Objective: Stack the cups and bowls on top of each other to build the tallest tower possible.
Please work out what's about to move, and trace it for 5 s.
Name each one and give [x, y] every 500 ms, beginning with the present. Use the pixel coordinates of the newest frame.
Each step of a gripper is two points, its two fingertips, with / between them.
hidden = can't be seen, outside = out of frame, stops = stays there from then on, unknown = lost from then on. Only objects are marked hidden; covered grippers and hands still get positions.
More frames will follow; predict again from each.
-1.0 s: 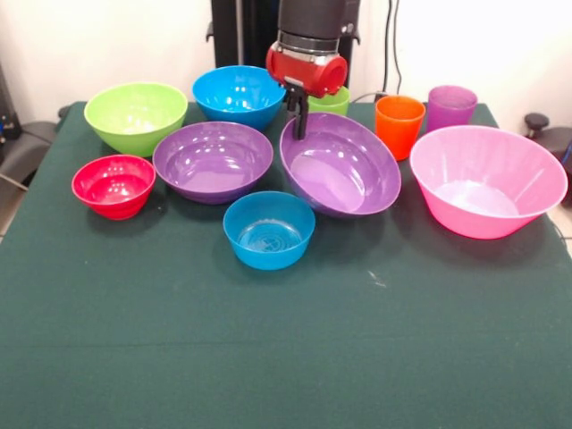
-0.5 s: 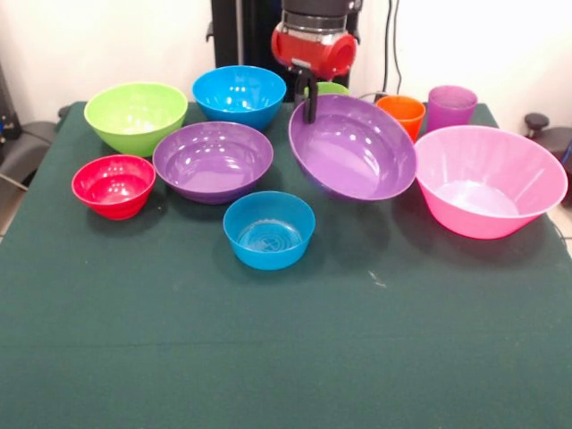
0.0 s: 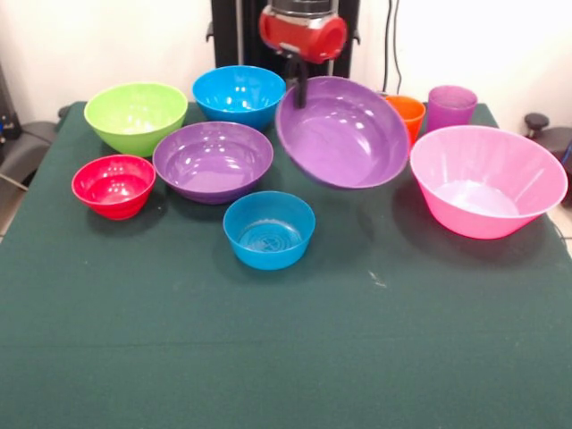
purple bowl: [342, 132] [263, 157] [258, 178] [285, 187] [296, 189] [284, 198] [282, 202] [268, 205] [256, 210] [265, 223] [292, 225]
gripper: [298, 106]/[298, 106] [229, 125]/[229, 125] [204, 143]/[204, 143] [232, 157]/[232, 157] [244, 165]/[244, 165] [238, 172]/[238, 172] [232, 180]/[232, 180] [223, 181]/[223, 181] [216, 185]/[216, 185] [221, 198]/[221, 198] [242, 203]/[242, 203]

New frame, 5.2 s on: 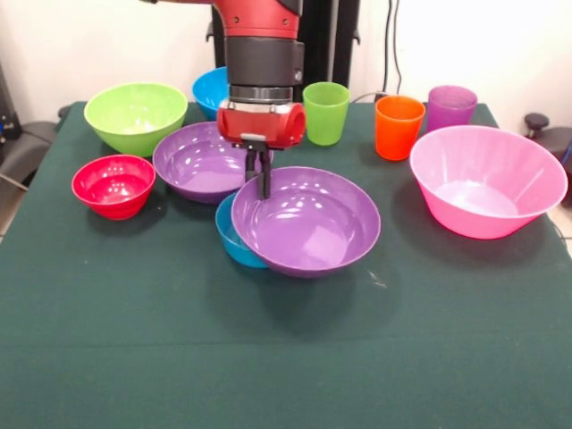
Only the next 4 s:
purple bowl: [306, 222] [299, 219] [278, 217] [274, 201] [285, 189] [280, 195] [259, 209] [250, 219] [253, 222]
gripper: [259, 197]/[259, 197] [256, 195]/[256, 195] [238, 192]/[238, 192] [231, 179]/[231, 179] [238, 166]/[238, 166] [239, 174]/[239, 174] [215, 192]/[215, 192] [207, 200]/[207, 200] [227, 194]/[227, 194]

